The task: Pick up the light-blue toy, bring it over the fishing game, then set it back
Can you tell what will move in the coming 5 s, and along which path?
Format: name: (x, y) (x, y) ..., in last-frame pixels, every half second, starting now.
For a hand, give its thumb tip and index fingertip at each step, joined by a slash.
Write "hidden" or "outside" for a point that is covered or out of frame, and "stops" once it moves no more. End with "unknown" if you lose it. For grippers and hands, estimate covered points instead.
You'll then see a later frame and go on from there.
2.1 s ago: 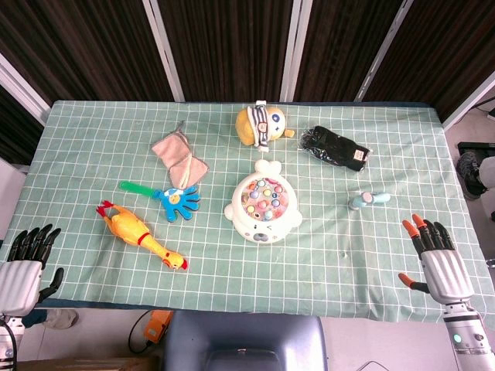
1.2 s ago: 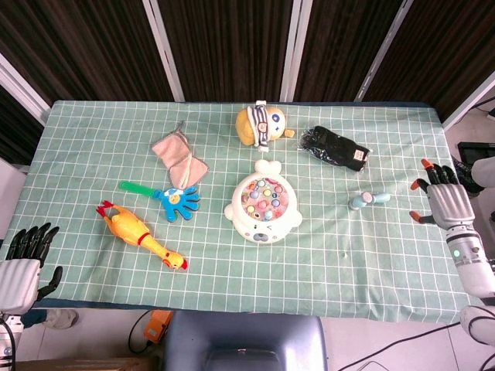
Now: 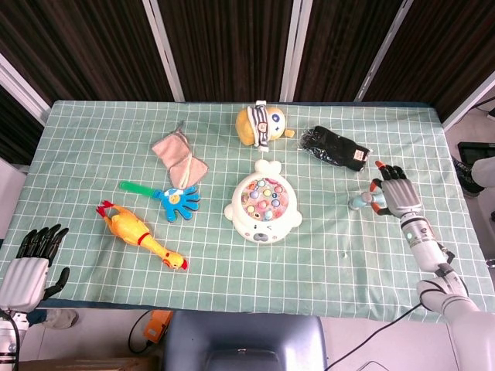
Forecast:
light-blue toy hammer: (367, 200) (367, 200) (367, 200) (367, 199) (367, 198) (368, 198) (369, 198) (370, 197) (370, 198) (372, 193) (372, 182)
right robot hand: (372, 204)/(371, 190) (368, 204)/(368, 191) (367, 204)/(367, 191) (366, 203)/(366, 191) (366, 203)/(366, 191) (365, 203)/(365, 191) (366, 202)/(366, 191) (367, 203)/(367, 192) (367, 203)/(367, 192) (368, 199)/(369, 188) (367, 189)/(370, 177)

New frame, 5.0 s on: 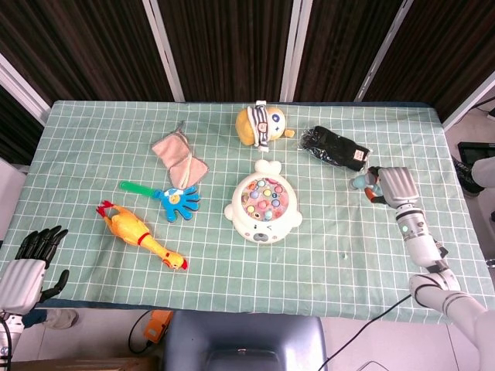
light-blue toy hammer: (372, 182) (352, 179) (286, 191) (278, 200) (276, 205) (278, 203) (277, 198) (274, 193) (272, 186) (265, 188) (302, 190)
right robot hand: (367, 189)/(370, 177) (350, 188)/(350, 175) (285, 202)/(278, 189) (276, 209)/(269, 196) (273, 213)/(265, 202) (274, 211)/(266, 198) (273, 206)/(264, 193) (271, 201)/(262, 188) (269, 195)/(261, 182) (262, 197)/(254, 184) (299, 197)/(293, 184)

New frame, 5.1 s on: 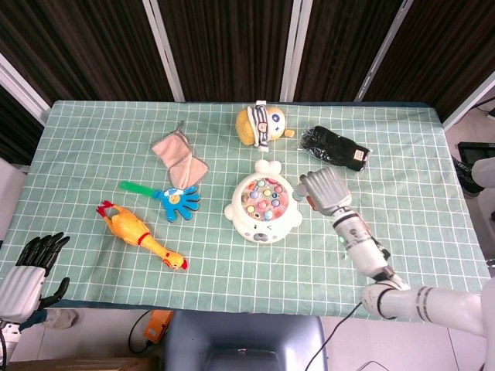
light-blue toy hammer: (310, 190) (355, 210) (362, 217) (361, 219) (364, 223) (366, 224) (370, 222) (374, 220) (374, 222) stops
right robot hand: (308, 197)/(302, 184) (351, 218)/(349, 204) (356, 224)/(356, 210) (355, 225)/(356, 211) (361, 227)/(360, 216) (364, 227)/(364, 220) (366, 226)/(367, 216) (368, 226)/(370, 212) (370, 226)/(371, 211) (372, 228)/(373, 213) (373, 229)/(374, 214)

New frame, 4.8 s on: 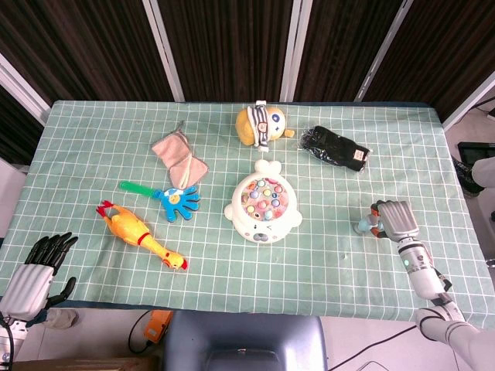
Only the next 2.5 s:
right robot hand: (373, 229)/(374, 214) (374, 230)/(375, 215) (376, 231)/(377, 216) (379, 232)/(381, 218) (382, 232)/(384, 219) (385, 248)/(387, 205)

